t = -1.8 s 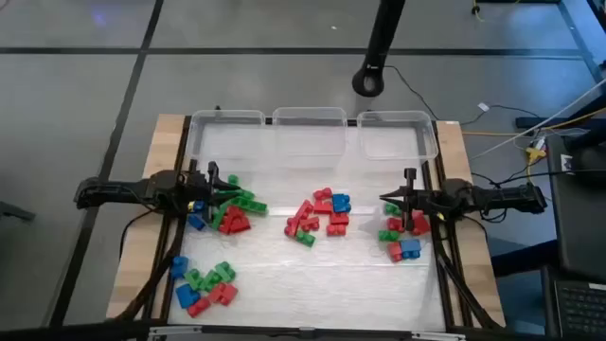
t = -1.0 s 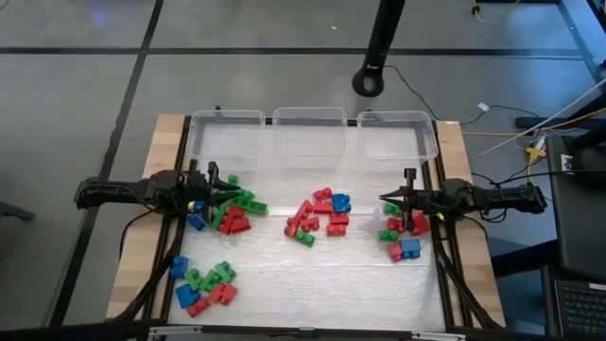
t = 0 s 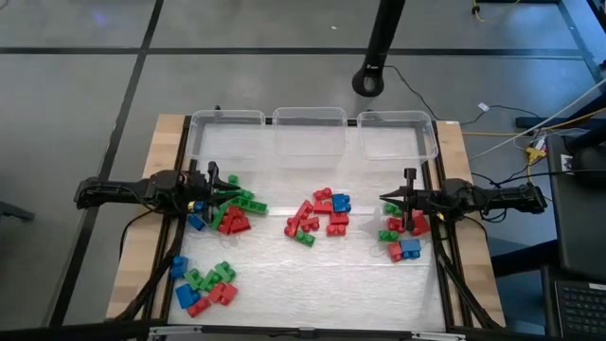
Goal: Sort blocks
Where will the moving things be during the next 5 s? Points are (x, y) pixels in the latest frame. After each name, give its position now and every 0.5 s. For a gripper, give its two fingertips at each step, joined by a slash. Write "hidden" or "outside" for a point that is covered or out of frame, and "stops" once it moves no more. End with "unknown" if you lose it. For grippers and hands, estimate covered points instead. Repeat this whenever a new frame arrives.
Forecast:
green block: (252, 206) (252, 206) (252, 206) (252, 206) (252, 206) hidden hidden hidden hidden (247, 140) hidden
robot's left gripper: (240, 189)/(240, 193) (240, 189)/(240, 193) (238, 185)/(238, 190) (234, 175)/(234, 180) (266, 187)/(266, 192) (264, 205)/(264, 210) (261, 210)/(261, 214) (262, 211)/(262, 213) (268, 206)/(268, 206) (261, 149)/(261, 149) (243, 125)/(243, 126)
robot's right gripper: (379, 198)/(379, 197) (379, 198)/(379, 197) (381, 196)/(381, 195) (384, 181)/(384, 180) stops

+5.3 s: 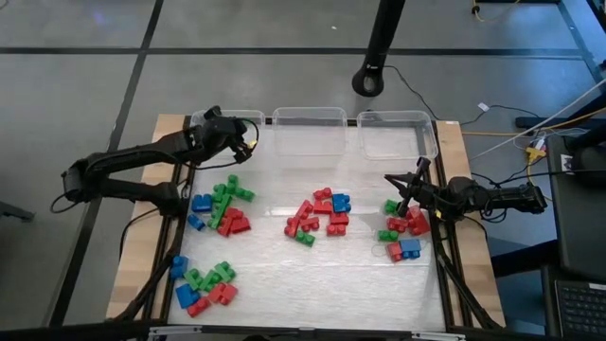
green block: (244, 194) (244, 194) (244, 194) hidden hidden hidden hidden hidden (230, 121) hidden hidden
robot's left gripper: (241, 125)/(243, 127) (236, 127)/(244, 139) (254, 176)/(256, 190) (251, 191)/(251, 204) (248, 187)/(247, 200) (247, 193)/(247, 199) (257, 182)/(257, 189) (234, 123)/(239, 130) (223, 121)/(229, 127) (220, 119)/(230, 128) (246, 172)/(249, 183)

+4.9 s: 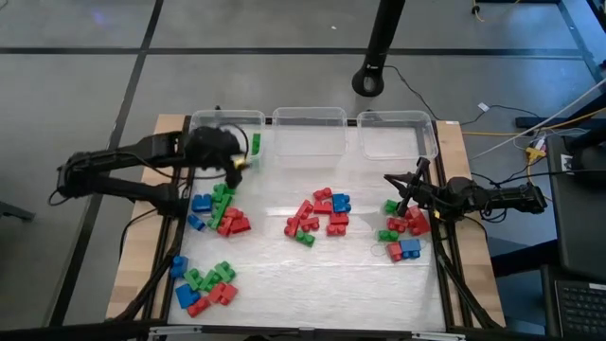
long green block: (220, 212) (220, 212) (220, 212) (220, 212) (221, 212) (221, 211) (220, 211) (219, 212) (217, 212) (217, 212) (233, 205)
robot's left gripper: (247, 158)/(252, 168) (232, 193)/(239, 201) (216, 203)/(225, 209) (218, 204)/(228, 210) (218, 202)/(227, 208) (218, 201)/(227, 206) (221, 202)/(230, 207) (217, 201)/(226, 208) (214, 206)/(222, 213) (217, 206)/(223, 213) (237, 198)/(241, 205)

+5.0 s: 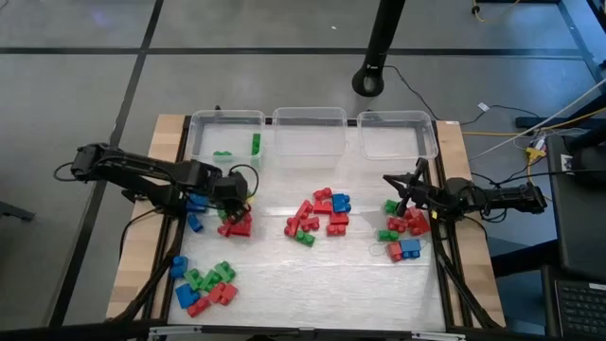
long green block: (233, 205) (236, 162) (238, 128) hidden (234, 138) stops
green block: hidden hidden (232, 184) (232, 184) hidden hidden hidden hidden (233, 182) (237, 184) (255, 176)
robot's left gripper: (237, 198)/(241, 205) (247, 148)/(253, 156) (228, 126)/(236, 133) (229, 131)/(240, 142) (238, 176)/(247, 187) (229, 186)/(241, 192) (229, 183)/(242, 188) (229, 183)/(241, 188) (229, 183)/(236, 186) (233, 185)/(238, 188) (255, 178)/(260, 183)

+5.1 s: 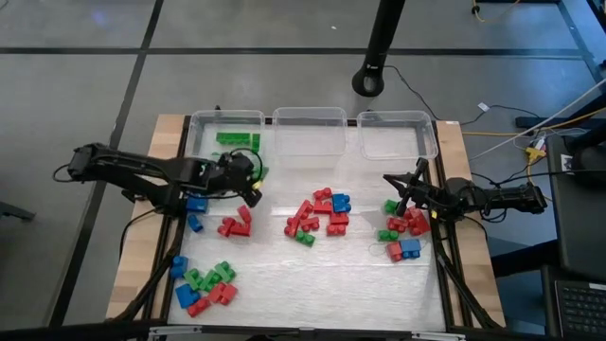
green block: (259, 174) (250, 140) hidden (234, 151) (234, 151) (234, 151) (234, 151) (234, 151) (234, 151) (234, 151) hidden
green block: (217, 190) (217, 190) (217, 190) (217, 190) hidden hidden hidden hidden hidden hidden (228, 138)
robot's left gripper: (257, 170)/(261, 175) (240, 136)/(246, 141) (232, 131)/(242, 141) (231, 173)/(238, 183) (217, 184)/(227, 193) (211, 187)/(221, 194) (209, 188)/(219, 195) (209, 188)/(214, 192) (218, 193)/(219, 194) (239, 179)/(240, 179) (224, 137)/(225, 138)

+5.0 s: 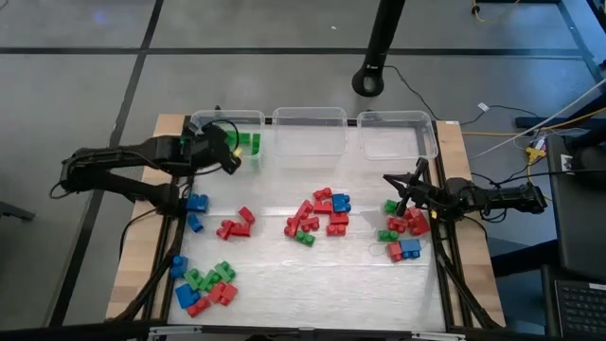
robot's left gripper: (224, 137)/(225, 138) (218, 128)/(225, 133) (242, 145)/(250, 155) (269, 202)/(272, 215) (258, 260)/(257, 275) (231, 274)/(230, 289) (225, 266)/(223, 279) (233, 260)/(231, 273) (237, 258)/(237, 265) (237, 257)/(237, 258) (248, 233)/(249, 234)

